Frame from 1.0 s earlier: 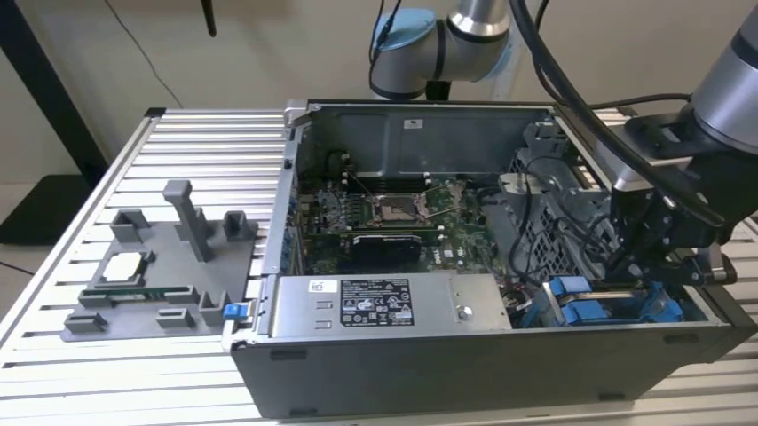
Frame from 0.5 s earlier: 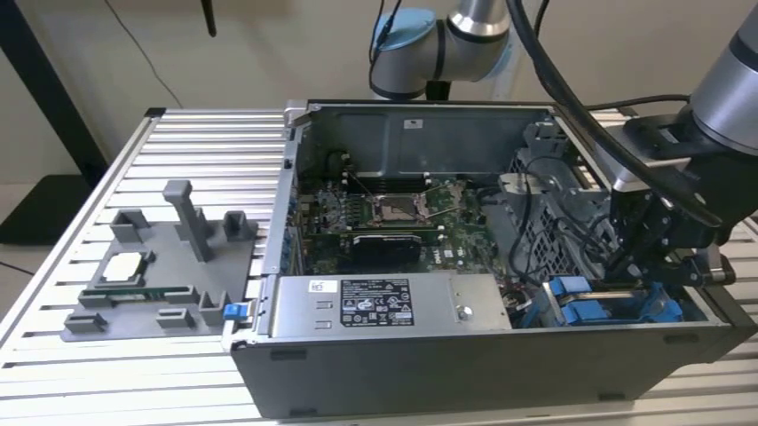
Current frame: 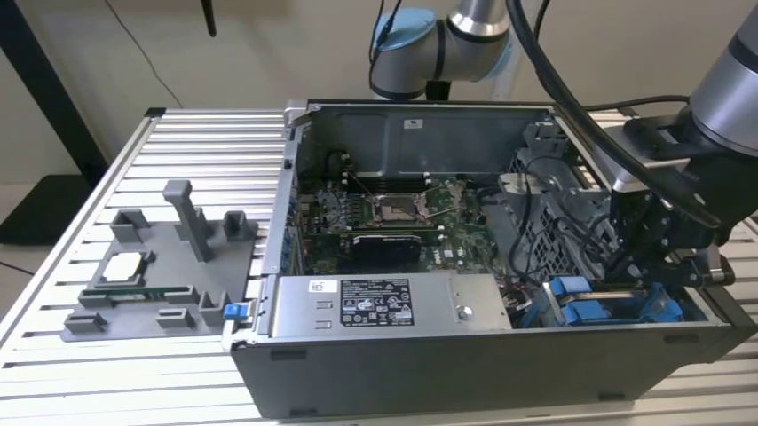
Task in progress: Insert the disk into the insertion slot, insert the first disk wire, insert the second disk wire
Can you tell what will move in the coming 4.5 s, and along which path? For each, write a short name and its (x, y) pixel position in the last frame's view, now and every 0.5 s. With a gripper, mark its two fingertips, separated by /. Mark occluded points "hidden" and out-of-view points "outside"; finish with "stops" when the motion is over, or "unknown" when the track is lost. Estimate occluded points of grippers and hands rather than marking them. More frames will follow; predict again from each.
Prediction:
gripper: (616, 273)/(616, 273) (616, 274)/(616, 274) (615, 274)/(615, 274) (615, 273)/(615, 273) (614, 275)/(614, 275) (599, 239)/(638, 307) (601, 230)/(643, 304) (604, 224)/(648, 298) (613, 210)/(660, 285) (624, 193)/(676, 269)

